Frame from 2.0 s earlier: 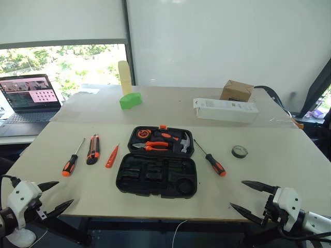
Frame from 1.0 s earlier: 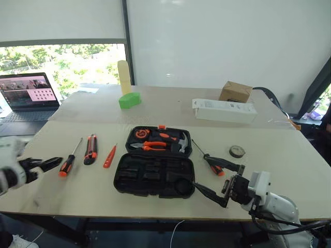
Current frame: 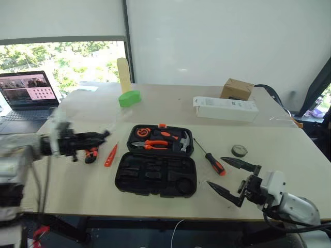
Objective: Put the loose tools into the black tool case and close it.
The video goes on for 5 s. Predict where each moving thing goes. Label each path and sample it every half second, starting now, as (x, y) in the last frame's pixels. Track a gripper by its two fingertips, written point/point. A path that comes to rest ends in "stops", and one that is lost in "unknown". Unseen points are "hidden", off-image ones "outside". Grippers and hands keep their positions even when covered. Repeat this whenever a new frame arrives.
black and orange screwdriver: (97, 143) (141, 162) (146, 159) (150, 157) (144, 158) (146, 158) (144, 158) (144, 158) (146, 159) (137, 160) (141, 159)
black and orange screwdriver: (213, 160) (208, 159) (211, 160) (213, 160) (209, 159) (210, 158) (207, 158) (206, 158) (213, 159) (177, 139) (160, 156)
orange voltage tester pen: (111, 156) (106, 158) (111, 156) (112, 155) (108, 157) (109, 156) (107, 157) (105, 157) (107, 157) (98, 160) (103, 158)
orange and black utility knife: (93, 149) (87, 151) (92, 149) (93, 149) (89, 151) (90, 150) (87, 151) (86, 151) (87, 150) (77, 154) (82, 152)
roll of black tape: (239, 151) (234, 149) (237, 150) (239, 150) (236, 149) (236, 150) (233, 148) (232, 148) hidden hidden hidden
black tool case: (157, 162) (153, 162) (157, 161) (158, 160) (155, 160) (156, 160) (153, 159) (152, 160) (155, 160) (146, 160) (150, 160)
left gripper: (105, 134)/(105, 141) (143, 159)/(139, 166) (148, 157)/(143, 163) (152, 154)/(147, 163) (149, 153)/(146, 155) (142, 156)/(140, 160) (119, 158)/(121, 172) (99, 162)/(104, 183) (104, 161)/(110, 183) (104, 161)/(111, 181) (100, 164)/(108, 185)
right gripper: (220, 158)/(207, 181) (223, 160)/(208, 183) (220, 162)/(205, 185) (216, 166)/(201, 190) (214, 170)/(200, 193) (218, 170)/(203, 192) (233, 167)/(217, 185) (228, 151)/(215, 167) (209, 153)/(207, 159) (170, 138)/(173, 145) (155, 155)/(157, 161)

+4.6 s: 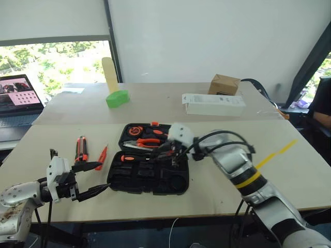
black and orange screwdriver: (157, 150) (161, 158) (165, 164) (164, 165) (162, 166) (159, 166) (160, 166) (162, 166) (161, 167) (163, 166) (164, 166)
orange voltage tester pen: (102, 158) (103, 158) (104, 158) (103, 158) (101, 159) (98, 160) (99, 159) (102, 159) (100, 160) (103, 157) (112, 156)
left gripper: (103, 164)/(111, 183) (99, 164)/(107, 185) (97, 166)/(105, 187) (96, 168)/(103, 189) (95, 168)/(103, 189) (94, 170)/(102, 191) (62, 183)/(76, 196) (48, 183)/(64, 188) (108, 154)/(106, 159) (110, 156)/(109, 161) (114, 155)/(113, 159)
right gripper: (152, 149)/(153, 157) (156, 156)/(158, 163) (159, 162)/(162, 168) (162, 158)/(163, 169) (162, 158)/(162, 169) (155, 163)/(156, 166) (178, 163)/(175, 176) (202, 156)/(195, 180) (191, 140)/(184, 165) (188, 144)/(182, 169) (191, 147)/(186, 173)

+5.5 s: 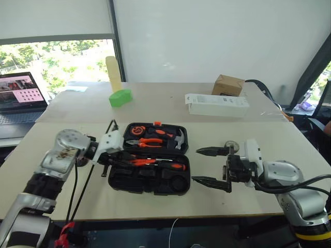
orange voltage tester pen: (137, 163) (137, 167) (133, 168) (130, 168) (130, 168) (133, 168) (134, 168) (135, 167) (136, 167) (135, 168) (133, 168)
orange and black utility knife: (84, 151) (82, 151) (79, 153) (78, 154) (80, 153) (81, 152) (81, 152) (84, 151) (85, 151) (83, 152) (81, 153)
left gripper: (136, 158)/(133, 165) (134, 162)/(131, 171) (131, 163)/(128, 172) (128, 163)/(125, 172) (124, 160)/(120, 178) (127, 161)/(125, 173) (132, 166)/(130, 169) (134, 166)/(131, 169) (136, 165)/(133, 168) (134, 164)/(132, 169) (129, 164)/(127, 171)
right gripper: (195, 151)/(191, 177) (196, 152)/(191, 179) (197, 152)/(191, 178) (197, 153)/(191, 179) (197, 155)/(192, 181) (196, 155)/(192, 181) (195, 156)/(191, 181) stops

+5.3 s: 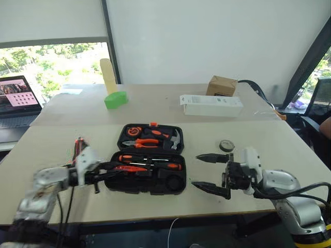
orange and black utility knife: (79, 153) (80, 153) (77, 155) (76, 154) (106, 142) (137, 177) (141, 177) (141, 179) (140, 181) stops
left gripper: (126, 163)/(124, 172) (91, 152)/(94, 160) (87, 147)/(85, 152) (76, 150)/(84, 152) (106, 137)/(111, 146) (136, 170)/(133, 184) (141, 168)/(138, 184) (145, 163)/(140, 186) (147, 160)/(142, 180) (147, 174)/(144, 179) (144, 179)/(141, 181)
right gripper: (195, 157)/(191, 182) (193, 151)/(187, 177) (189, 148)/(184, 174) (190, 150)/(184, 174) (201, 156)/(194, 181) (211, 164)/(204, 189) (211, 162)/(203, 186) (211, 159)/(202, 184) (210, 158)/(201, 182) stops

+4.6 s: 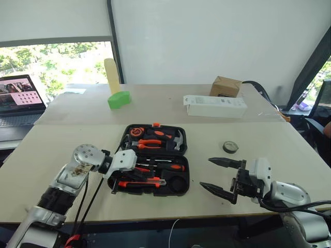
roll of black tape: (230, 147) (229, 147) (229, 149) (230, 148) (230, 147) (227, 146) (227, 146) (213, 157) (182, 178) (178, 182) (177, 184)
left gripper: (147, 178)/(144, 180) (143, 179)/(141, 181) (145, 180)/(143, 182) (119, 176)/(119, 189) (102, 170)/(104, 194) (113, 166)/(115, 190) (120, 165)/(122, 189) (122, 167)/(125, 191) (122, 170)/(124, 195) (119, 172)/(122, 197) (104, 164)/(112, 183)
right gripper: (208, 160)/(200, 182) (208, 159)/(199, 181) (207, 160)/(199, 182) (237, 175)/(224, 195) (256, 177)/(241, 194) (235, 144)/(225, 160) (226, 144)/(221, 157) (212, 153)/(207, 162) (181, 178)/(177, 186) (174, 179)/(173, 191) (189, 166)/(188, 186)

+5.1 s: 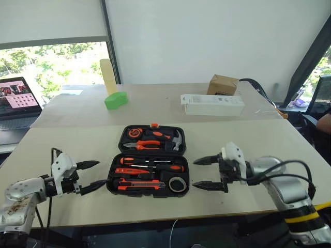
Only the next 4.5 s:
black and orange screwdriver: (140, 161) (140, 163) (144, 165) (143, 164) (140, 166) (138, 165) (139, 165) (143, 170) hidden hidden
black and orange screwdriver: (163, 167) (163, 168) (168, 168) (167, 168) (165, 168) (163, 167) (163, 167) (169, 174) hidden hidden
orange voltage tester pen: (132, 171) (133, 173) (139, 176) (138, 176) (134, 178) (133, 177) (134, 177) (138, 183) hidden hidden
orange and black utility knife: (140, 184) (141, 186) (147, 189) (146, 188) (144, 190) (142, 189) (143, 189) (147, 197) hidden hidden
roll of black tape: (177, 184) (179, 184) (186, 183) (185, 182) (184, 184) (181, 182) (182, 182) (188, 191) hidden hidden
black tool case: (149, 162) (150, 163) (155, 164) (154, 164) (151, 165) (149, 164) (150, 162) (155, 166) (160, 180) (163, 192)
left gripper: (100, 162)/(110, 180) (101, 169)/(105, 175) (116, 177)/(115, 181) (109, 159)/(108, 162) (129, 145)/(127, 149) (124, 146)/(123, 150) (118, 148)/(117, 152) (112, 152)/(113, 158) (98, 166)/(104, 181) (89, 176)/(96, 192)
right gripper: (193, 163)/(192, 184) (198, 166)/(196, 174) (195, 169)/(195, 173) (202, 145)/(193, 159) (180, 143)/(180, 146) (176, 140)/(176, 144) (177, 140)/(179, 144) (193, 148)/(193, 153) (214, 164)/(213, 178) (230, 195)/(230, 211)

